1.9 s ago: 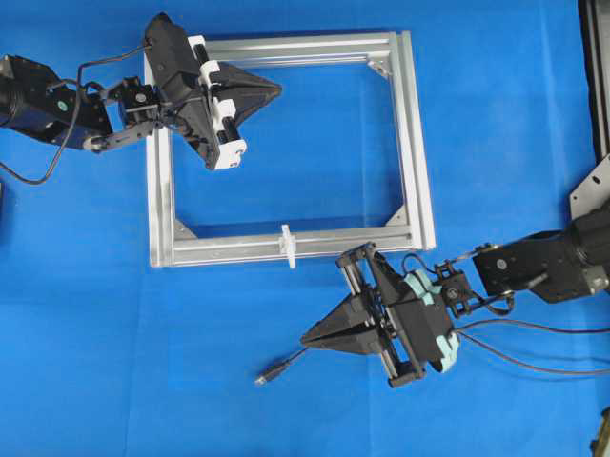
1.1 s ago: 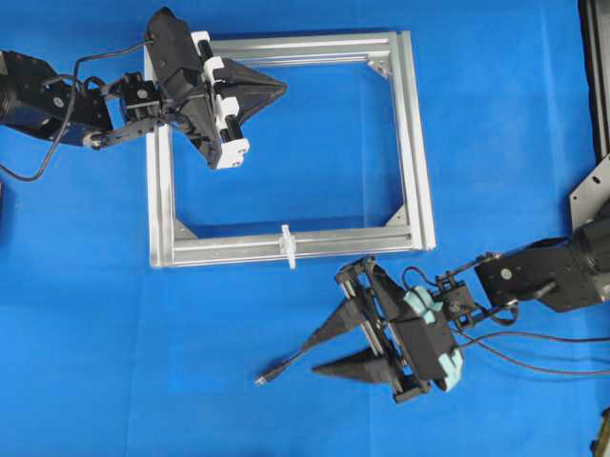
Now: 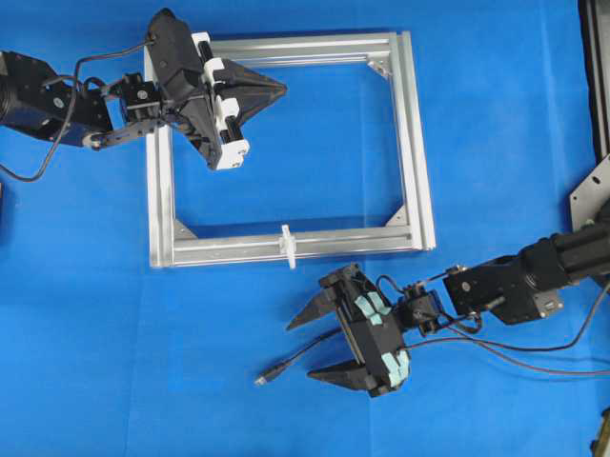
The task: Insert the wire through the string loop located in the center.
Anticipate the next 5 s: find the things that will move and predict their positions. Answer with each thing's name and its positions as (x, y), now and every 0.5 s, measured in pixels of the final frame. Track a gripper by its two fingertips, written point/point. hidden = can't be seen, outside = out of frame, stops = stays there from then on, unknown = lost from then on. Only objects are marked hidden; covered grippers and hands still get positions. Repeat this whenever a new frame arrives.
black wire with USB plug: (433, 328) (430, 330) (431, 329) (431, 327) (431, 327) (439, 322) (450, 317) (460, 306) (462, 269) (461, 251) (459, 249)
robot's right gripper: (308, 382)/(288, 329) (300, 354)/(300, 353) (302, 354)/(301, 352) (307, 351)/(306, 349) (308, 350)/(307, 348) (308, 350)/(307, 348) (309, 350)/(308, 348) (364, 331)/(363, 329) (363, 281)/(362, 279) (351, 243)/(350, 242) (349, 244)/(349, 242)

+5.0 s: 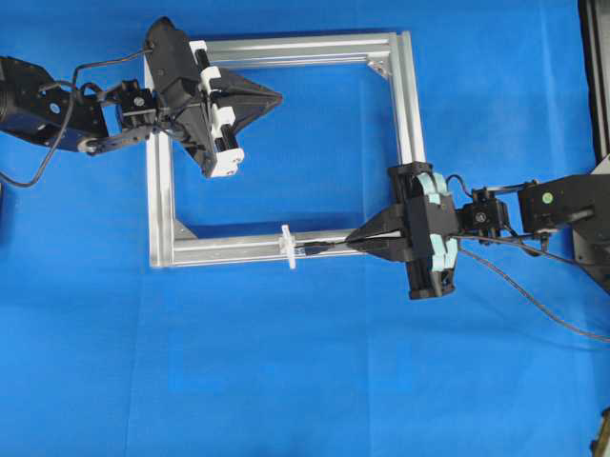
black wire with USB plug: (459, 249) (459, 249) (459, 249) (459, 249) (447, 261) (436, 268) stops
robot's left gripper: (277, 102)/(279, 106) (278, 102)/(279, 106) (277, 102)/(279, 106) (277, 102)/(278, 107) (277, 103)/(279, 107) (276, 107)/(277, 112) (274, 112)/(276, 116) (262, 198)/(262, 203) (263, 224)/(263, 229) (260, 222)/(260, 238) (261, 214)/(259, 276)
robot's right gripper: (349, 244)/(349, 242) (349, 243)/(349, 242) (349, 244)/(349, 242) (349, 244)/(349, 242) (321, 246)/(321, 244) (301, 255)/(301, 253) stops

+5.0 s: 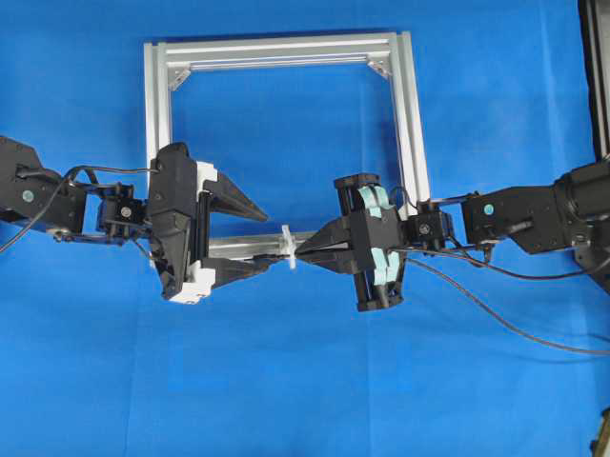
black wire with USB plug: (435, 270) (435, 270) (435, 270) (435, 270) (435, 270) (435, 270) (434, 271) (434, 271) (419, 278) (396, 288) (373, 299)
robot's left gripper: (261, 214)/(259, 276) (261, 229)/(258, 290) (262, 231)/(259, 291) (262, 231)/(259, 291) (262, 231)/(259, 291) (259, 241)/(257, 282) (258, 258)/(257, 267) (259, 258)/(258, 267) (242, 262)/(242, 272) (166, 259)/(165, 268) (135, 253)/(133, 262)
robot's right gripper: (297, 256)/(297, 254) (298, 256)/(298, 254) (297, 256)/(297, 254) (297, 256)/(297, 254) (298, 256)/(297, 254) (298, 256)/(297, 254) (298, 256)/(298, 254) (301, 267)/(299, 243) (310, 287)/(303, 225) (319, 291)/(311, 227) (320, 293)/(312, 228)

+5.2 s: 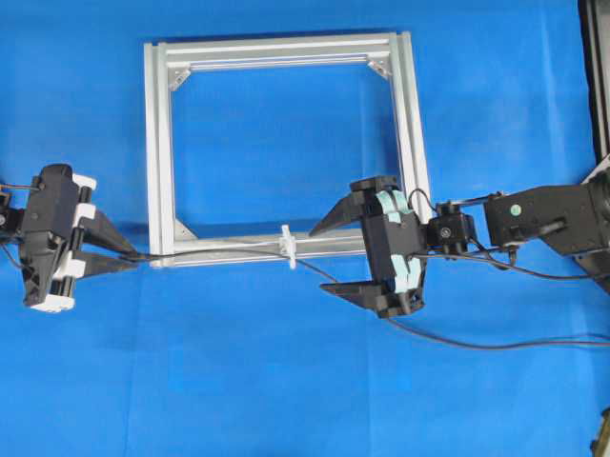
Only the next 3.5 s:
robot's left gripper: (132, 251)/(130, 266) (136, 229)/(126, 285) (149, 224)/(140, 282) (153, 219)/(144, 278) stops
robot's right gripper: (320, 294)/(311, 229) (320, 297)/(311, 232) (332, 292)/(322, 223) (343, 287)/(333, 215) stops

